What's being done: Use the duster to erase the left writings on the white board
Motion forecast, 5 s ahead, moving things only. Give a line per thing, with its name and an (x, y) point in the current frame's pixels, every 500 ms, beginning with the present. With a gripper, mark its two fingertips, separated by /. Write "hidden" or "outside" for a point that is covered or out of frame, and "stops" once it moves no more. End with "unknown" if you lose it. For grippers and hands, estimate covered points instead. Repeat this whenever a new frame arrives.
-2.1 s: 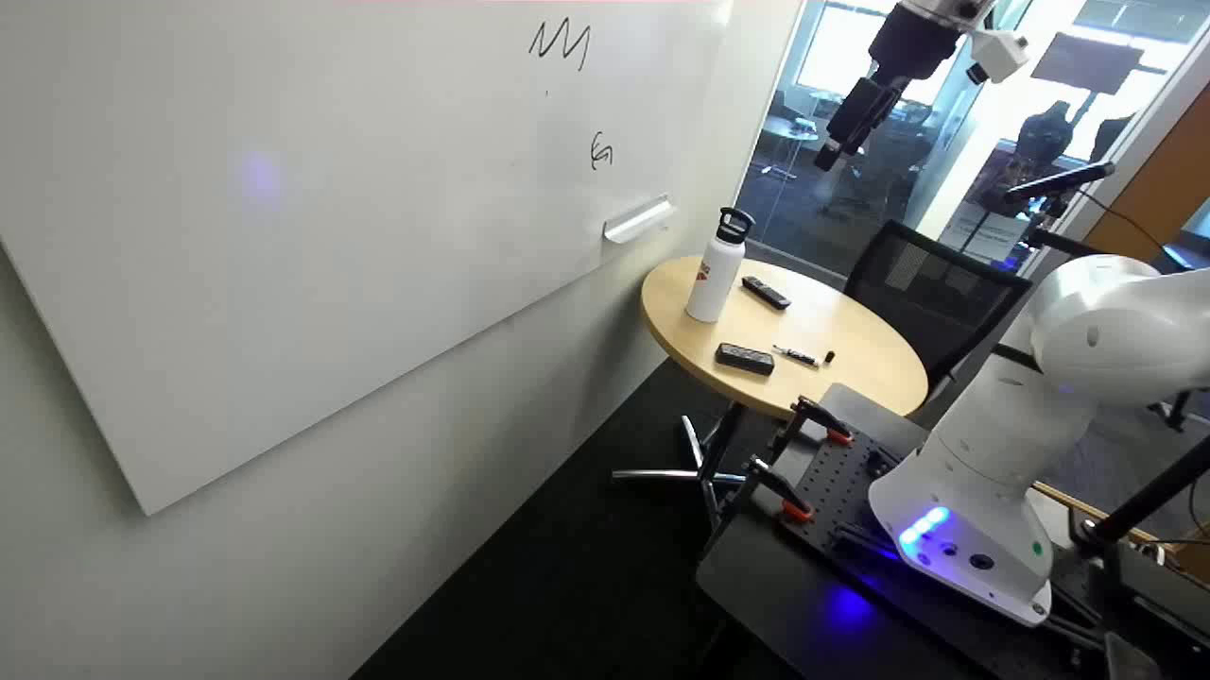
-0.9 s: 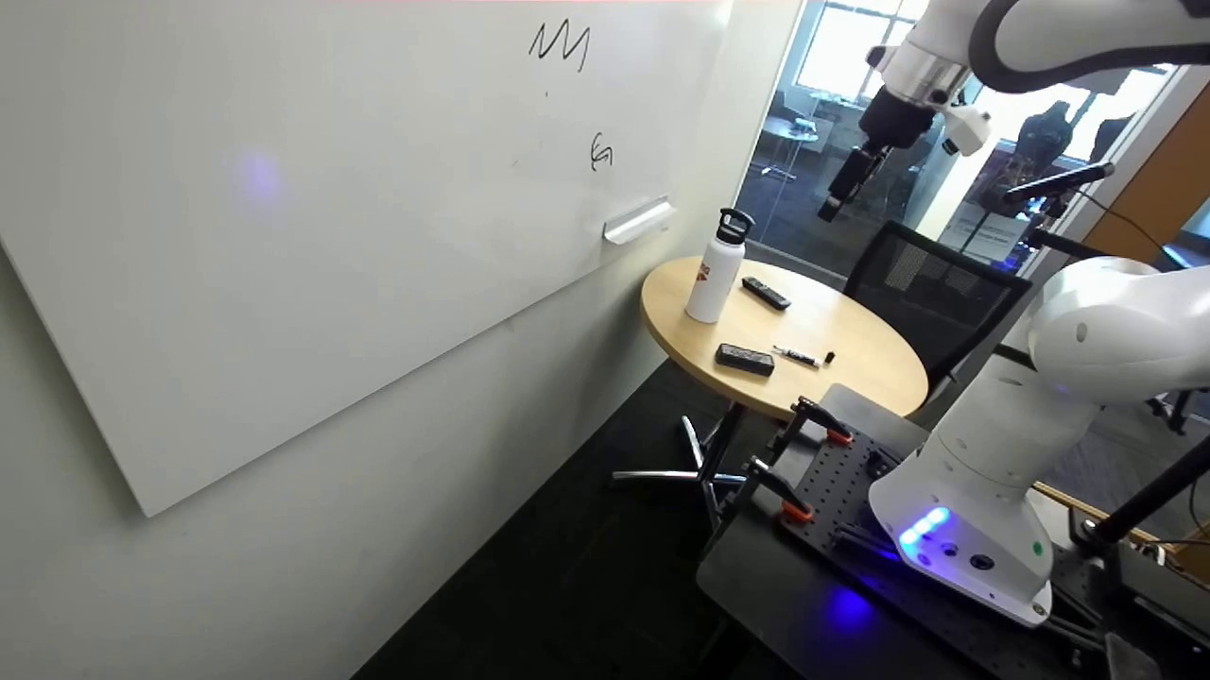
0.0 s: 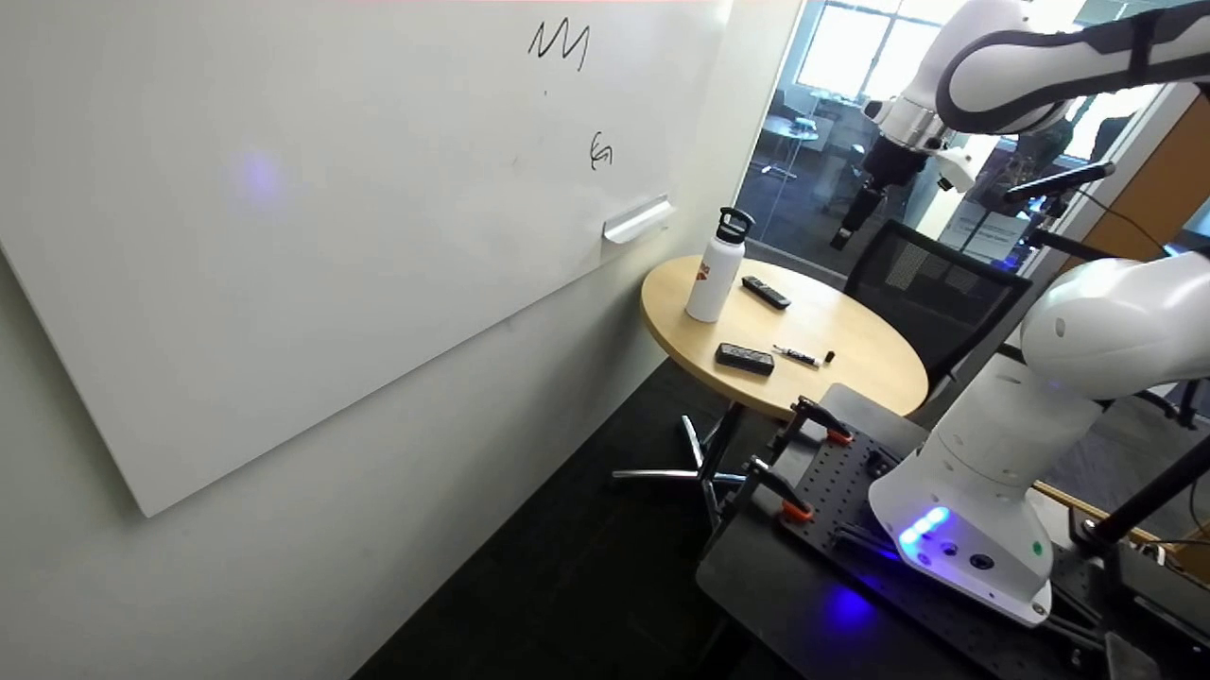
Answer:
gripper: (843, 230)/(834, 246) (817, 268)/(815, 289) (813, 306)/(812, 329) (808, 306)/(808, 330) (777, 314)/(778, 338) (761, 332)/(767, 356) (752, 339)/(758, 361) stops

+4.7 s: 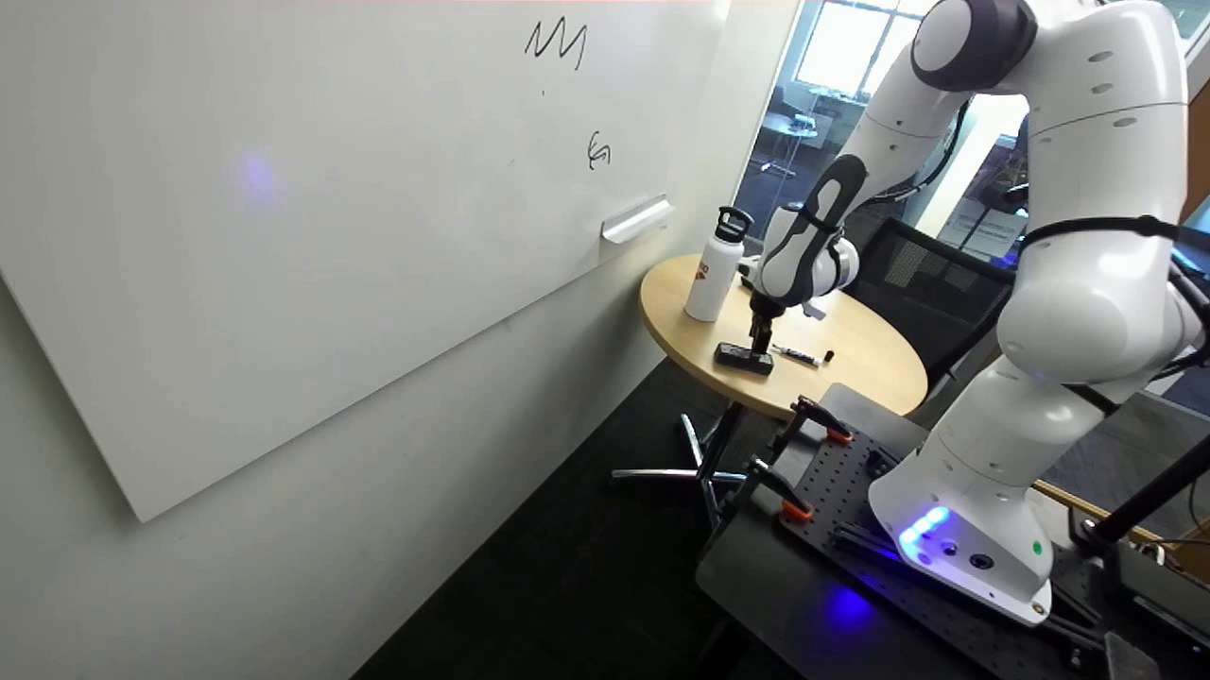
black whiteboard duster: (745, 359) (745, 359) (745, 359) (745, 359) (744, 340) (739, 307) (716, 256) (696, 213) (677, 170) (656, 131) (638, 99)
gripper: (753, 336)/(754, 360) (752, 340)/(753, 365) (751, 347)/(752, 367) (750, 354)/(751, 367) (751, 345)/(752, 359) (747, 302)/(747, 318) (724, 251)/(720, 270) (719, 228)/(714, 248) (697, 187)/(693, 208) (659, 102)/(655, 128) (657, 103)/(653, 130)

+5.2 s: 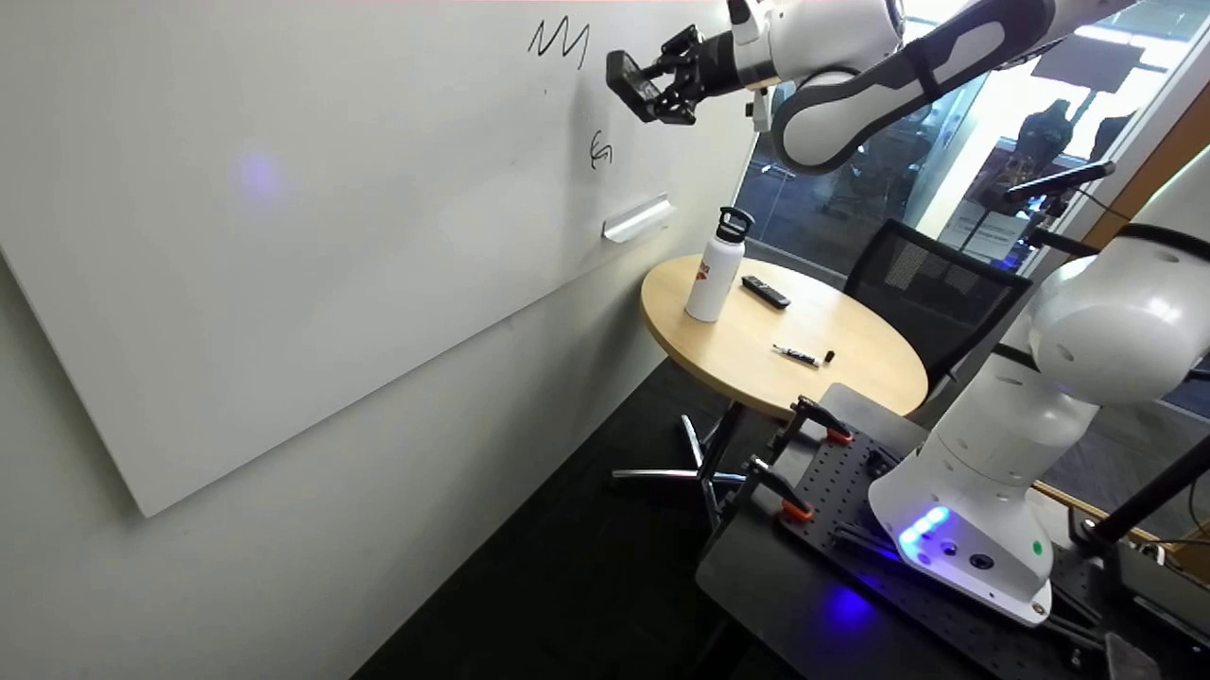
black whiteboard duster: (631, 87) (623, 70) (614, 53) (613, 52) (613, 50) (613, 45) hidden hidden (579, 2) (577, 30) (582, 78)
gripper: (640, 75)/(637, 105) (622, 38)/(620, 72) (622, 38)/(620, 72) (622, 38)/(620, 72) (622, 38)/(620, 72) (620, 23)/(618, 58) outside outside outside (585, 6)/(588, 46) (586, 66)/(593, 101)

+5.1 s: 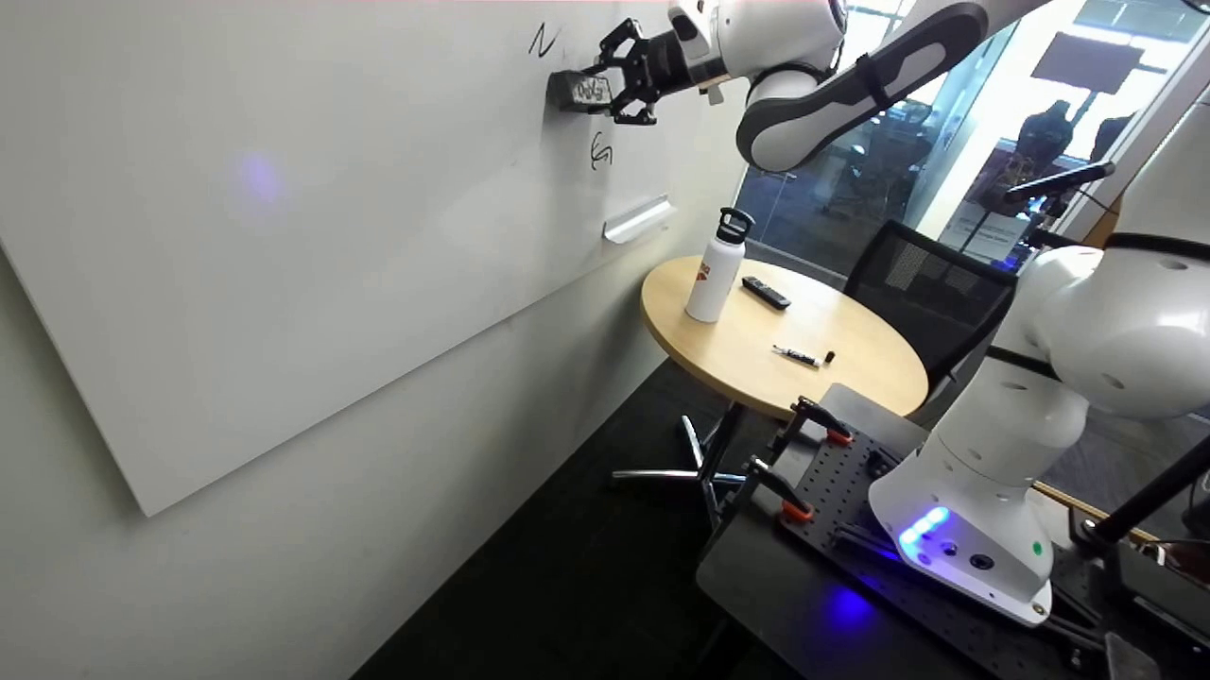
black whiteboard duster: (584, 91) (545, 22) hidden (529, 0) (591, 107) (627, 154) (663, 188) (688, 211) (705, 237) (718, 277) (732, 317)
gripper: (584, 71)/(591, 105) (548, 0)/(554, 44) outside outside/(531, 6) (593, 90)/(602, 125) (634, 132)/(644, 162) (654, 179)/(664, 205) (701, 200)/(711, 223) (708, 226)/(719, 247) (729, 304)/(741, 324) (740, 321)/(749, 340)

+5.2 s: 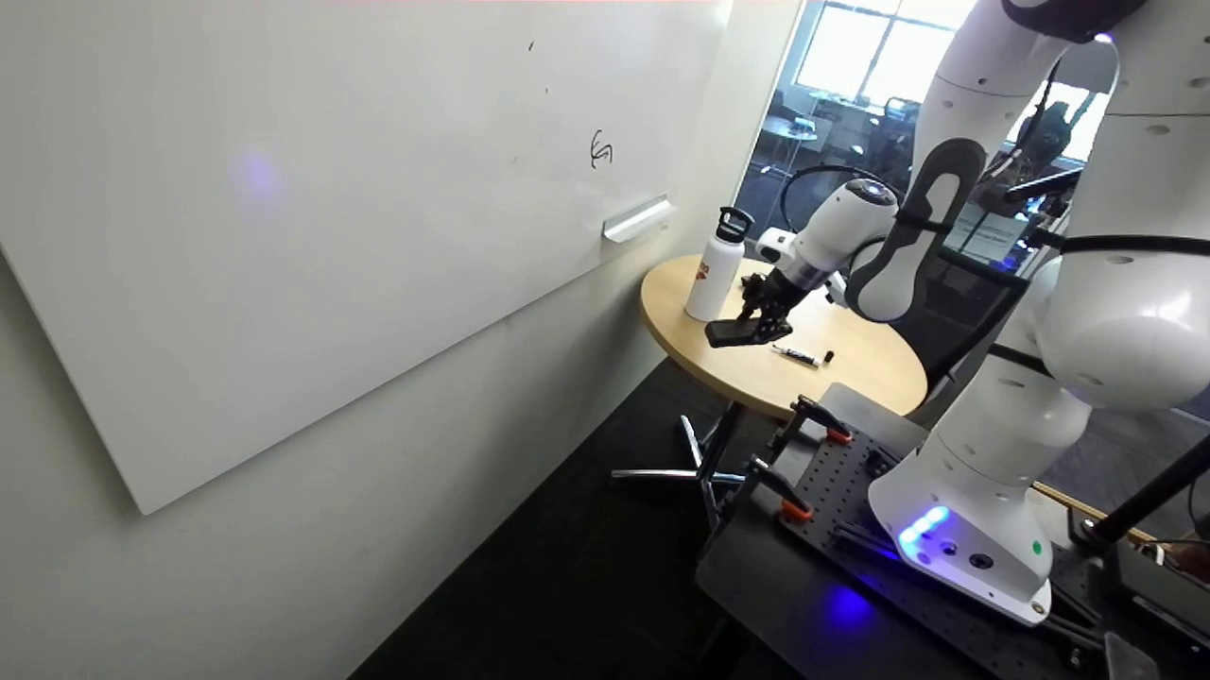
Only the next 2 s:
black whiteboard duster: (737, 332) (740, 337) (749, 349) (752, 357) (747, 361)
gripper: (740, 321)/(748, 341) (741, 326)/(748, 345) (755, 344)/(761, 361) (754, 346)/(760, 366) (746, 332)/(759, 362)

